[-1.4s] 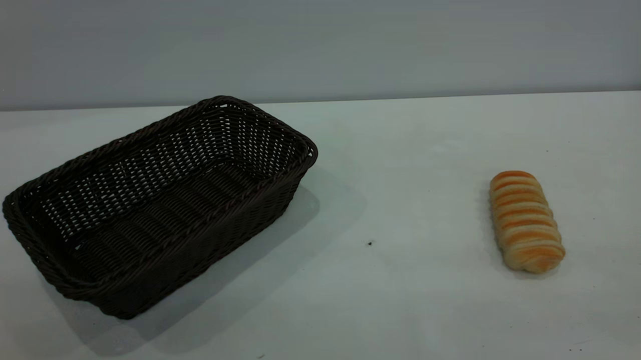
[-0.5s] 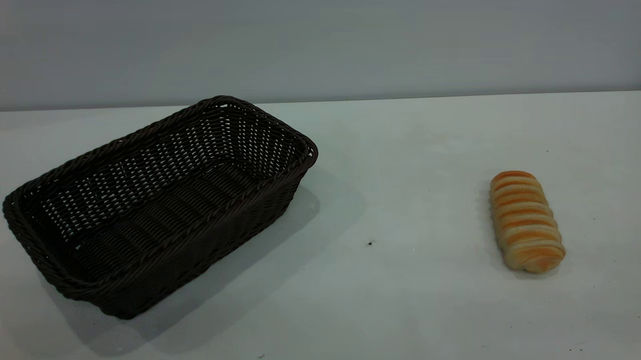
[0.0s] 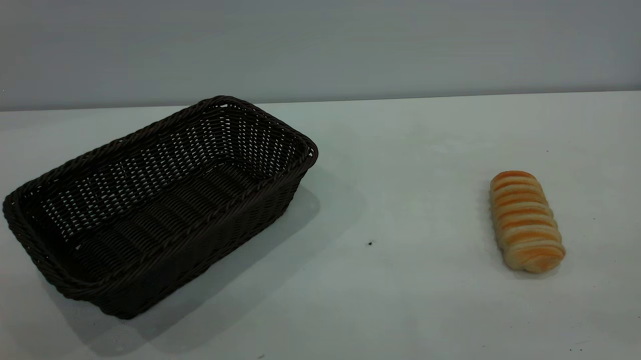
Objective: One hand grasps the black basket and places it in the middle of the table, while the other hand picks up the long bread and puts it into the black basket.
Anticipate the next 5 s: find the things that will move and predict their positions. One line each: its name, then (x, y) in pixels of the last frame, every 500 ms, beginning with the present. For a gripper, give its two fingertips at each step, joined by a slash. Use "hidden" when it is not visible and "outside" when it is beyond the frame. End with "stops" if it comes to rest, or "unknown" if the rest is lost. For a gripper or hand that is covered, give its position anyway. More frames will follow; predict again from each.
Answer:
black wicker basket: (160, 205) (160, 205) (160, 205) (160, 205) (160, 205) (172, 200) (199, 188) (264, 160) (271, 186) (275, 204) (274, 204)
robot's left gripper: outside outside outside outside (7, 257)/(64, 227) (45, 283)/(94, 255) (92, 251)/(103, 245) (153, 171)/(163, 168) (173, 214)/(183, 212) (152, 219)/(189, 212) (73, 99)/(121, 95)

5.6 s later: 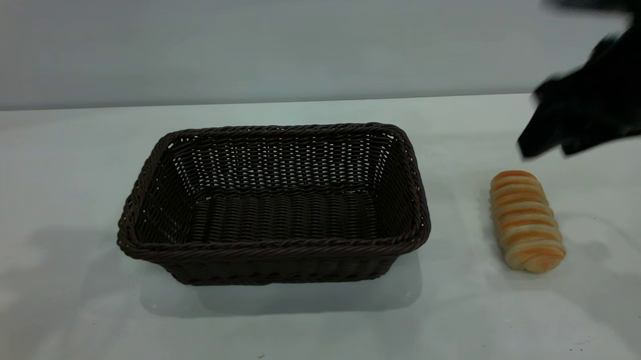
long striped bread: (527, 221) (527, 223) (475, 196) (383, 144) (348, 176) (347, 190) stops
robot's right gripper: (533, 148)/(568, 145) (535, 246)/(561, 241) (540, 141)/(543, 140) (384, 96)/(390, 95) (347, 111)/(384, 105) (555, 20)/(598, 12) outside outside outside outside outside

